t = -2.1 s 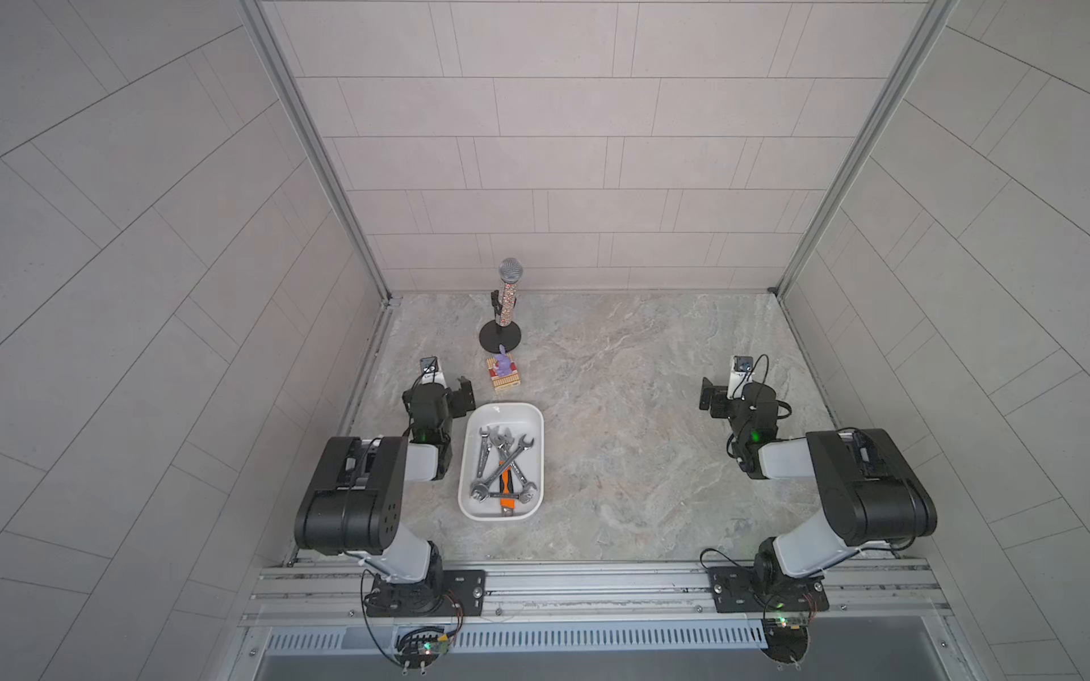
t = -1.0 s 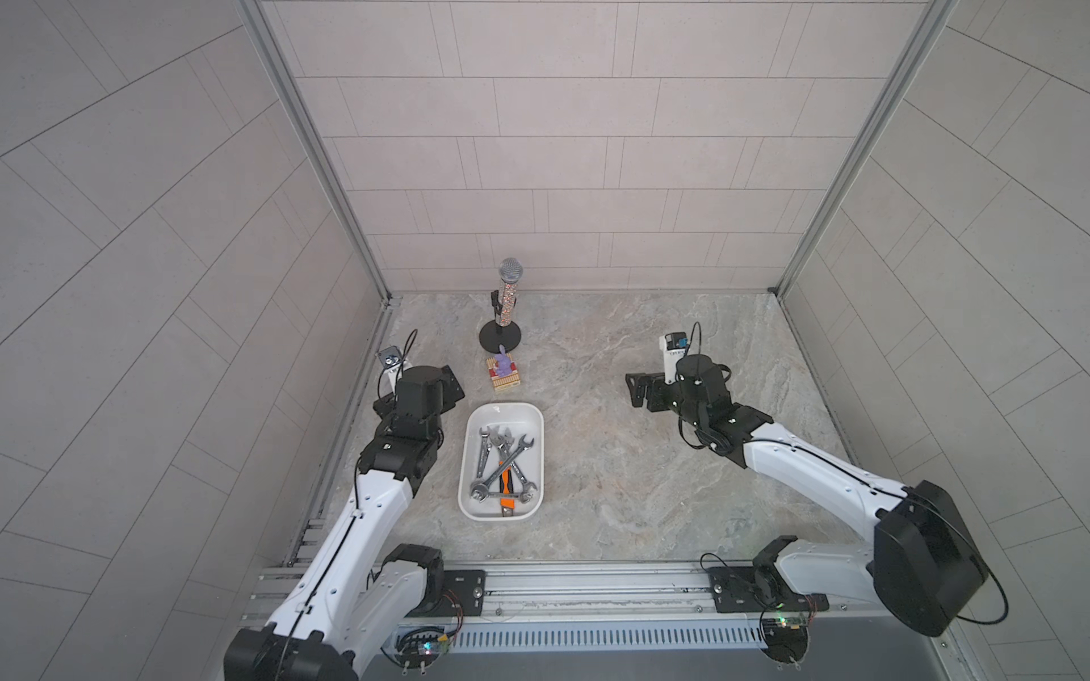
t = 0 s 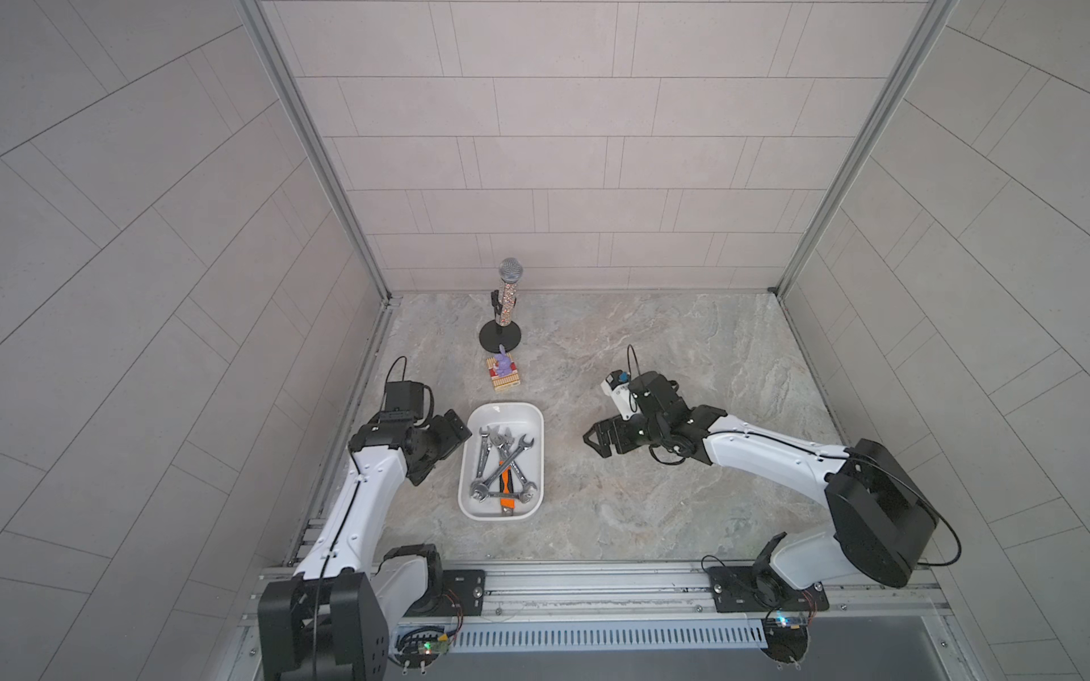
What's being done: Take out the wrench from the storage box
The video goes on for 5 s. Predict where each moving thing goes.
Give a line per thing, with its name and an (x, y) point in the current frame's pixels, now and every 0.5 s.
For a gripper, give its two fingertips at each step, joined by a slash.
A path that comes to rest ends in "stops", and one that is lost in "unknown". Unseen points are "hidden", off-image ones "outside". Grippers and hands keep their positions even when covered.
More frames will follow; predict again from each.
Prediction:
white storage box: (502, 461) (506, 461) (518, 458) (539, 451) (561, 441) (578, 432) (579, 430) (579, 429) (580, 426) stops
large silver wrench: (502, 466) (505, 466) (516, 465) (535, 458) (558, 448) (576, 439) (577, 436) (577, 435) (578, 433) stops
long silver wrench: (513, 463) (516, 463) (528, 461) (547, 456) (569, 446) (586, 435) (586, 433) (586, 432) (587, 429) stops
orange-handled adjustable wrench: (506, 472) (509, 471) (521, 470) (541, 464) (562, 453) (578, 442) (579, 438) (579, 437) (580, 434) stops
medium silver wrench: (482, 453) (485, 453) (497, 455) (514, 450) (536, 440) (554, 430) stops
small silver wrench: (484, 456) (487, 457) (499, 458) (516, 453) (538, 441) (555, 430) (557, 428) stops
silver open-end wrench: (501, 495) (505, 495) (519, 492) (540, 485) (561, 474) (578, 463) (579, 460) (579, 459) (580, 456) stops
left gripper: (431, 466)/(465, 422) (446, 474)/(480, 427) (465, 478)/(502, 434) (493, 464)/(526, 429) (519, 438)/(550, 408) (536, 418)/(564, 391) (534, 439)/(548, 420) (538, 440)/(548, 425) (540, 436)/(550, 422) (542, 429)/(551, 415) (532, 424)/(537, 412)
right gripper: (598, 453)/(584, 436) (578, 464)/(563, 448) (567, 463)/(554, 449) (577, 458)/(563, 445) (589, 439)/(577, 427) (599, 420)/(589, 408) (607, 443)/(596, 428) (610, 447)/(600, 432) (612, 433)/(602, 419) (609, 420)/(600, 408) (592, 419)/(587, 407)

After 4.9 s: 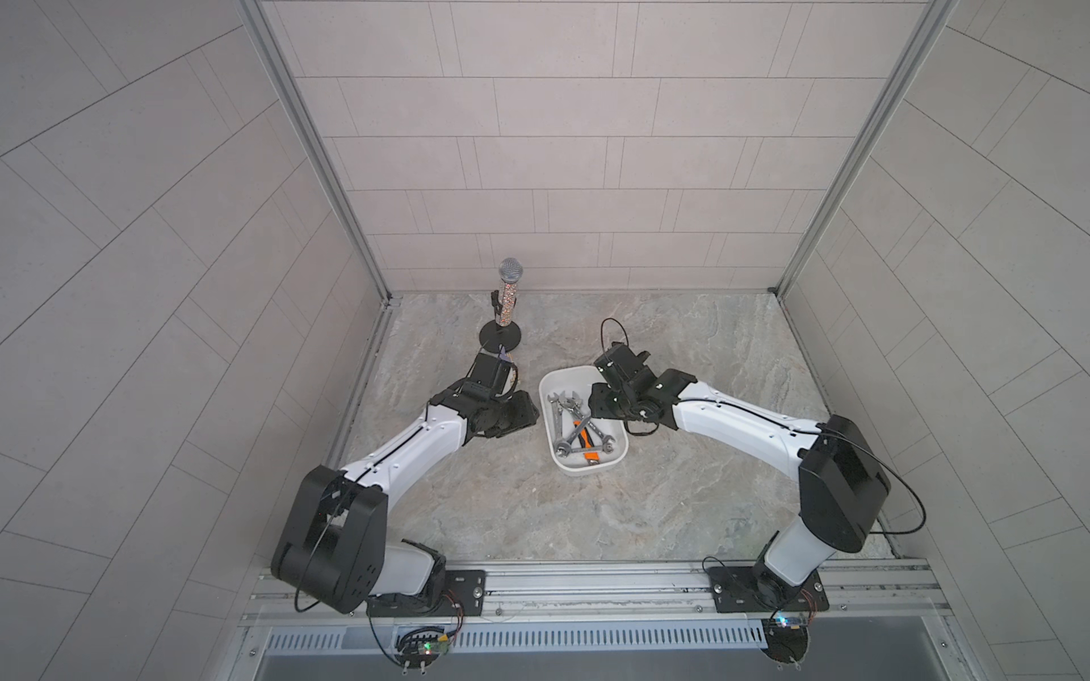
large silver wrench: (581, 427) (581, 427) (581, 427) (584, 424) (586, 422) (600, 403) (634, 385) (652, 434) stops
right gripper: (594, 417)/(589, 403) (584, 427)/(577, 419) (581, 426)/(576, 417) (586, 429)/(577, 424) (586, 424)/(577, 421) (601, 405)/(593, 399) (635, 388)/(628, 380) (652, 432)/(644, 424) (657, 427)/(649, 419) (663, 433)/(655, 424) (660, 438)/(649, 426)

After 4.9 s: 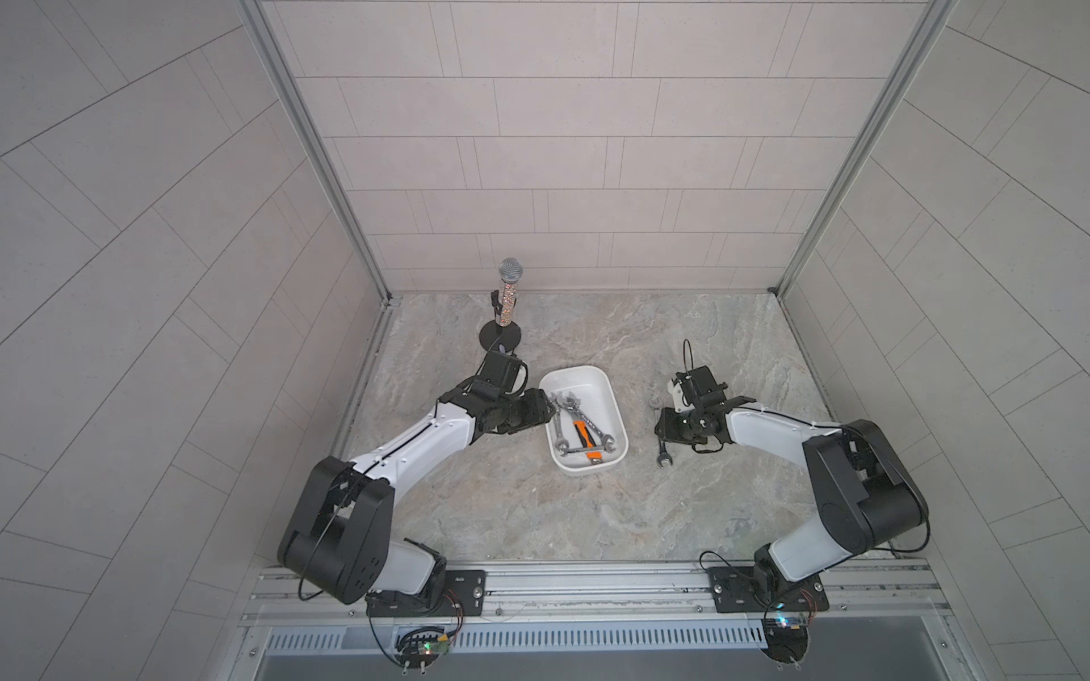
long silver wrench: (589, 422) (589, 422) (589, 422) (589, 422) (589, 422) (589, 422) (589, 422) (586, 424) (586, 424) (620, 380) (665, 412)
right gripper: (664, 441)/(654, 429) (629, 421)/(615, 406) (587, 425)/(576, 412) (585, 422)/(574, 411) (584, 421)/(574, 410) (584, 419)/(575, 412) (584, 417)/(576, 412) (583, 417)/(574, 412) (582, 416)/(574, 411) (619, 371)/(611, 363) (664, 402)/(656, 397)

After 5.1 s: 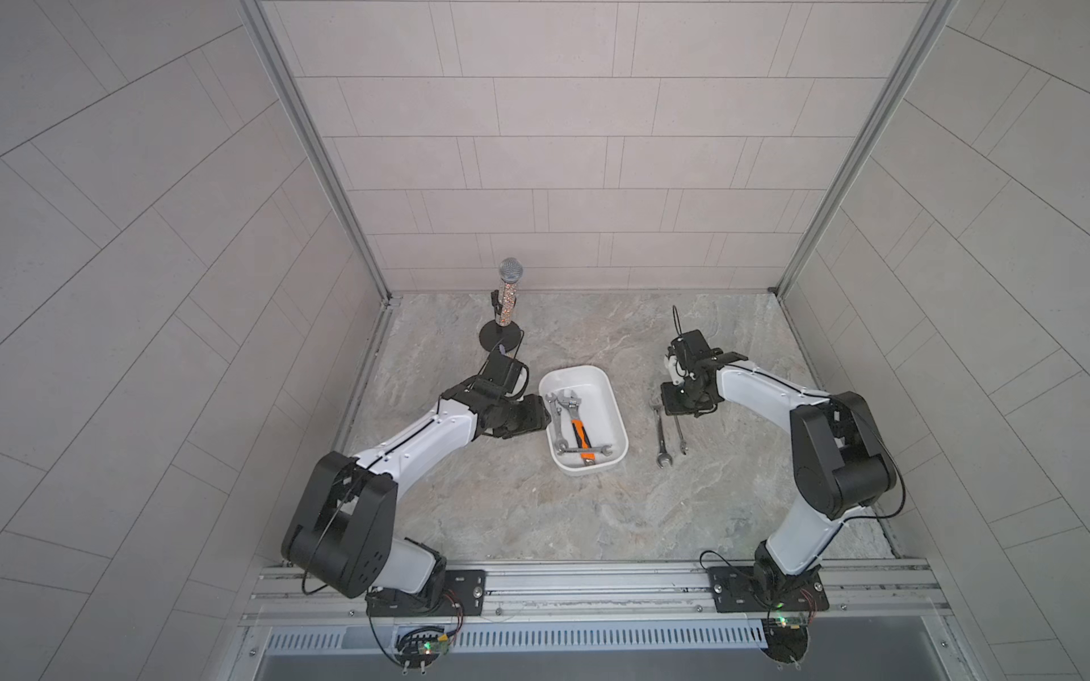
orange-handled adjustable wrench: (579, 429) (579, 429) (579, 429) (579, 429) (579, 429) (579, 429) (582, 429) (586, 427) (590, 401) (634, 347) (646, 357)
left gripper: (543, 427)/(548, 414) (543, 427)/(548, 414) (543, 427)/(548, 414) (537, 437)/(541, 421) (529, 441)/(534, 428) (528, 443)/(531, 429) (528, 443)/(531, 429) (528, 443)/(531, 429) (530, 442)/(534, 428) (533, 434)/(536, 419) (535, 434)/(538, 419)
right gripper: (676, 414)/(668, 410) (688, 421)/(680, 415) (693, 422)/(683, 417) (623, 409)/(610, 399) (584, 431)/(570, 425) (581, 432)/(569, 429) (583, 430)/(573, 430) (586, 427)/(576, 429) (590, 399)/(580, 401) (635, 342)/(625, 342) (648, 350)/(639, 350)

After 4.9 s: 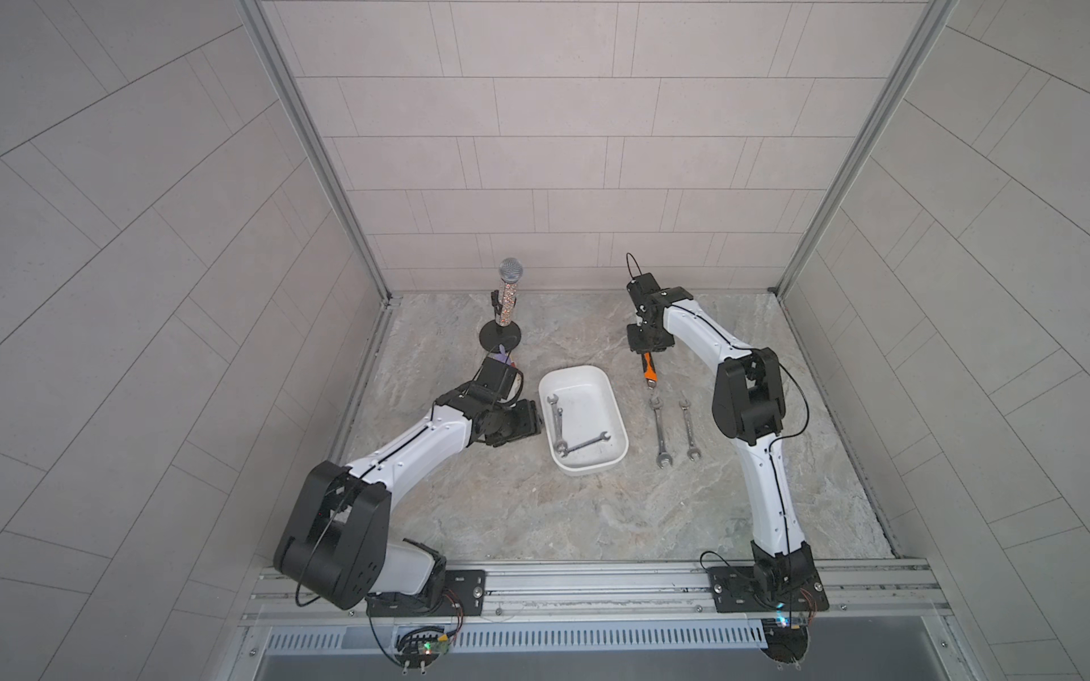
right gripper: (647, 351)/(639, 351) (652, 346)/(642, 346) (654, 351)/(639, 351) (656, 352)/(640, 352) (591, 403)/(576, 403) (573, 421)/(557, 419) (565, 426)/(554, 426) (568, 422)/(559, 424) (571, 422)/(563, 424) (575, 419)/(566, 421) (577, 414)/(569, 416)

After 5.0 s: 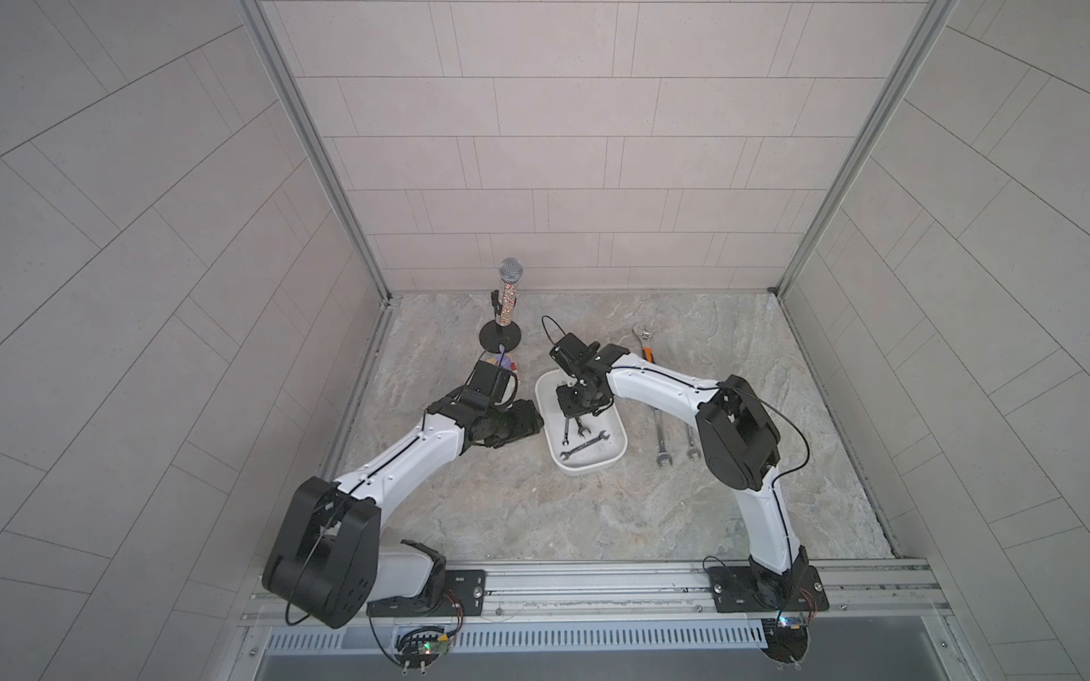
medium silver wrench: (574, 410) (603, 374) (659, 346) (671, 359) stops
right gripper: (577, 414)/(569, 415) (606, 377)/(597, 377) (663, 350)/(654, 350) (677, 360)/(667, 360) (679, 362)/(666, 362) (619, 397)/(604, 397) (578, 431)/(565, 431) (574, 431)/(564, 432) (578, 421)/(569, 423) stops

